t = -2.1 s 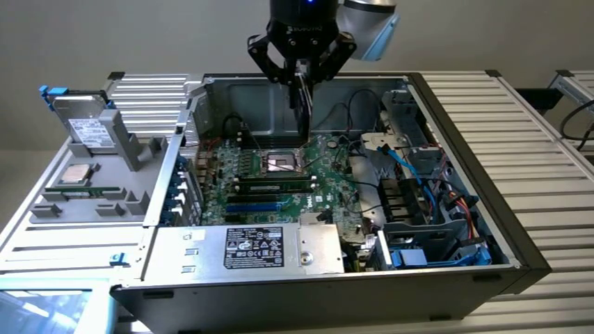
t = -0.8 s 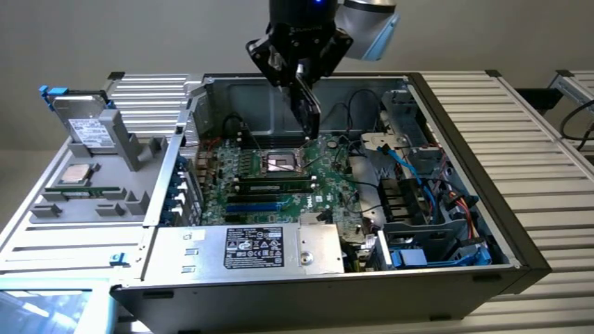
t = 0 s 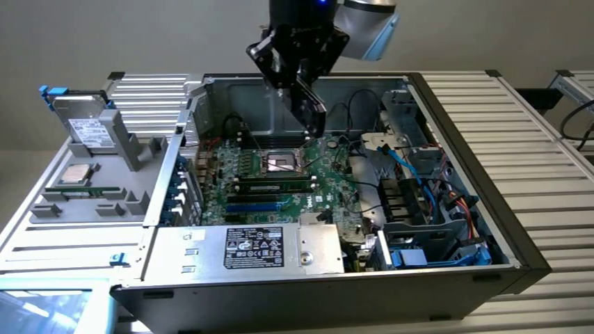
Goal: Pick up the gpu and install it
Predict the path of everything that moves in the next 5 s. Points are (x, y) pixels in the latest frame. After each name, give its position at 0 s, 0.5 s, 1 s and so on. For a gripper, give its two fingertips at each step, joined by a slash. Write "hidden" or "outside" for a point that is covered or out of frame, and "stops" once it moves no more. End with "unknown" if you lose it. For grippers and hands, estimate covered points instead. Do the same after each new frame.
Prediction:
graphics card: (297, 100) (296, 100) (295, 100) (294, 100) (293, 100) (291, 101) (290, 101) (288, 102) stops

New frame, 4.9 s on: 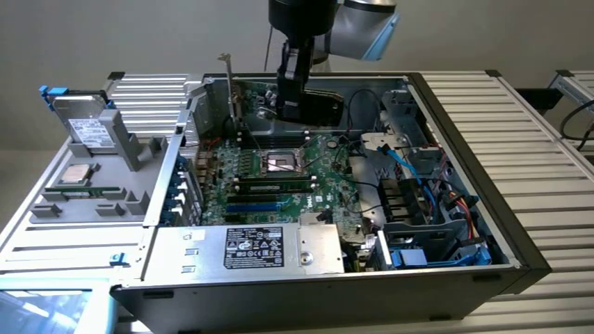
graphics card: (286, 104) (285, 106) (285, 107) (284, 109) (284, 109) (284, 109) (281, 109) (271, 111) (265, 112) (263, 115) (260, 120)
gripper: (295, 107)/(293, 115) (294, 108)/(293, 117) (294, 110)/(294, 118) (294, 113)/(295, 121) (294, 113)/(295, 121) (294, 113)/(295, 121) (291, 113)/(292, 121) (284, 115)/(284, 123) (277, 116)/(277, 124) (275, 118)/(275, 126) (273, 122)/(273, 130)

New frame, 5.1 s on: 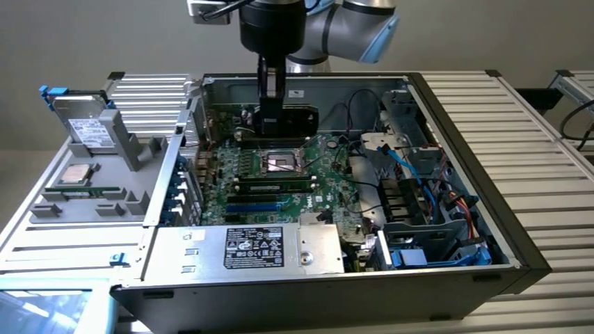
graphics card: (260, 121) (259, 126) (257, 131) (256, 136) (256, 140) (255, 144) (255, 148) (254, 151) (254, 156) (253, 160) (252, 165)
gripper: (272, 123)/(272, 131) (270, 128)/(270, 136) (269, 133)/(269, 141) (269, 138)/(269, 147) (269, 144)/(269, 152) (268, 149)/(268, 158) (267, 151)/(267, 160) (265, 153)/(265, 162) (262, 156)/(262, 165) (262, 161)/(262, 170) (263, 166)/(262, 175)

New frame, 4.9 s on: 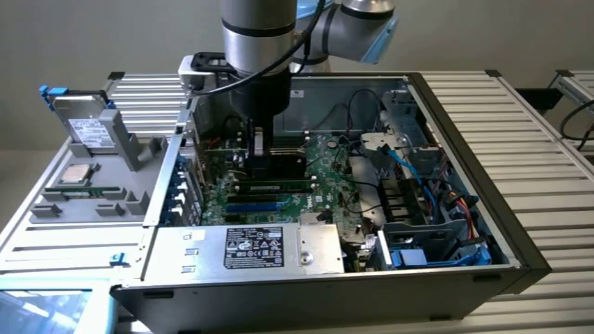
graphics card: (252, 164) (252, 170) (251, 174) (251, 179) (250, 183) (249, 186) (248, 189) (246, 190) stops
gripper: (263, 165)/(262, 174) (263, 170)/(262, 180) (262, 175)/(262, 184) (262, 180)/(262, 189) (262, 183)/(262, 193) (262, 187)/(262, 197) (260, 191)/(260, 200) (257, 190)/(257, 200) stops

